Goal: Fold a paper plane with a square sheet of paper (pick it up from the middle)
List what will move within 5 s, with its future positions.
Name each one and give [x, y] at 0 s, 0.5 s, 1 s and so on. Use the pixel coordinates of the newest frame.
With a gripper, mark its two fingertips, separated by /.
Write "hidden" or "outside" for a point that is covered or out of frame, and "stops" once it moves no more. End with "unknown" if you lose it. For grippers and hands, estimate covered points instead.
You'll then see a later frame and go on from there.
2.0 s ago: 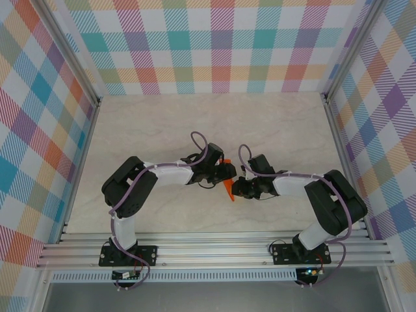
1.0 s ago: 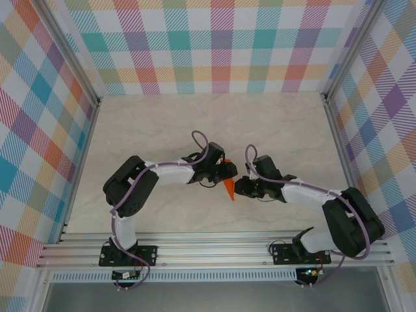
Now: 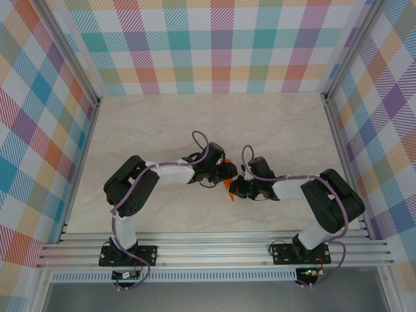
robot's left gripper: [227, 177]/[235, 173] [227, 177]/[235, 174] [227, 178]/[236, 174] [227, 178]/[235, 175] [227, 178]/[235, 175] [227, 178]/[236, 175] [227, 178]/[236, 175] [225, 169]/[235, 166] [221, 172]/[231, 168] [223, 175]/[233, 171] [222, 169]/[231, 166]
robot's right gripper: [228, 191]/[228, 191] [229, 193]/[230, 193] [230, 196]/[231, 196] [230, 196]/[231, 196] [233, 200]/[233, 200] [234, 201]/[235, 201] [231, 196]/[232, 197] stops

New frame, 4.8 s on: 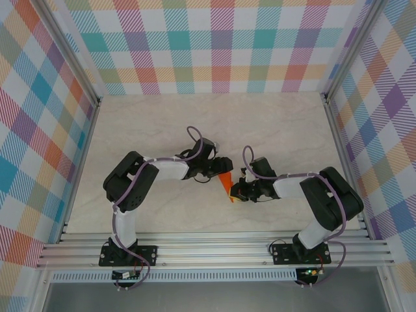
robot's left gripper: [222, 171]/[231, 167] [221, 167]/[230, 164] [212, 153]/[222, 150] [211, 149]/[219, 146] [221, 170]/[225, 169] [220, 170]/[225, 168] [220, 169]/[224, 168] [220, 169]/[224, 168] [220, 169]/[224, 168] [219, 169]/[225, 168] [209, 166]/[221, 163]
robot's right gripper: [230, 196]/[230, 196] [229, 196]/[229, 196] [229, 196]/[229, 196] [229, 196]/[229, 196] [229, 195]/[230, 195] [223, 183]/[224, 184] [224, 187]/[225, 188] [227, 196]/[228, 196] [229, 200]/[230, 201] [237, 201]/[241, 202] [244, 182]/[256, 186]

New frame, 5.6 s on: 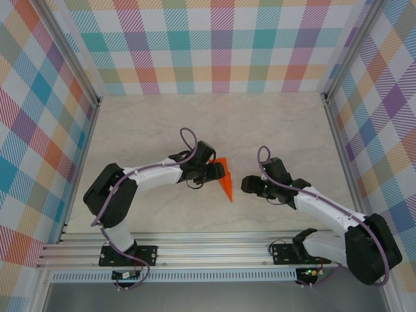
robot's left gripper: [209, 178]/[222, 174] [211, 175]/[223, 172] [204, 170]/[216, 166] [205, 172]/[216, 168] [209, 176]/[217, 173] [212, 176]/[214, 175] [213, 176]/[214, 175] [212, 176]/[214, 175] [212, 176]/[213, 175] [207, 176]/[211, 174] [187, 174]/[194, 171]
robot's right gripper: [243, 185]/[256, 188] [234, 191]/[240, 193] [218, 188]/[221, 189] [220, 185]/[226, 186] [232, 182]/[240, 184] [227, 185]/[237, 187] [222, 183]/[231, 185] [221, 184]/[226, 184] [220, 186]/[225, 186] [223, 185]/[224, 185] [229, 176]/[231, 176]

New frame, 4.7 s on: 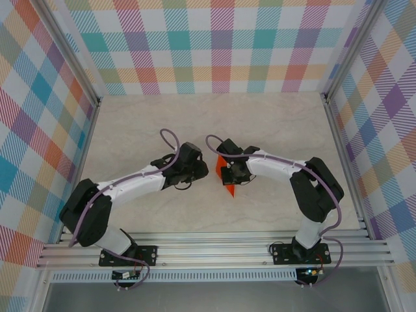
robot's left gripper: [198, 173]/[205, 170] [185, 176]/[192, 173] [185, 176]/[192, 173] [185, 176]/[192, 173] [185, 176]/[192, 173] [183, 174]/[192, 171] [164, 172]/[182, 165] [146, 169]/[169, 160] [127, 168]/[151, 159] [112, 174]/[135, 163] [120, 168]/[143, 162]
robot's right gripper: [229, 181]/[230, 181] [228, 180]/[231, 180] [227, 180]/[231, 180] [227, 180]/[232, 180] [225, 177]/[234, 176] [229, 160]/[244, 158] [262, 156]/[288, 158] [277, 158]/[302, 161] [278, 155]/[301, 156] [275, 152]/[296, 151] [274, 149]/[295, 148]

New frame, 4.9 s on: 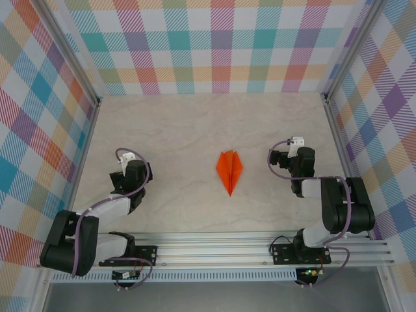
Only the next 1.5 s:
robot's left gripper: [118, 172]/[141, 165] [128, 159]/[150, 156] stops

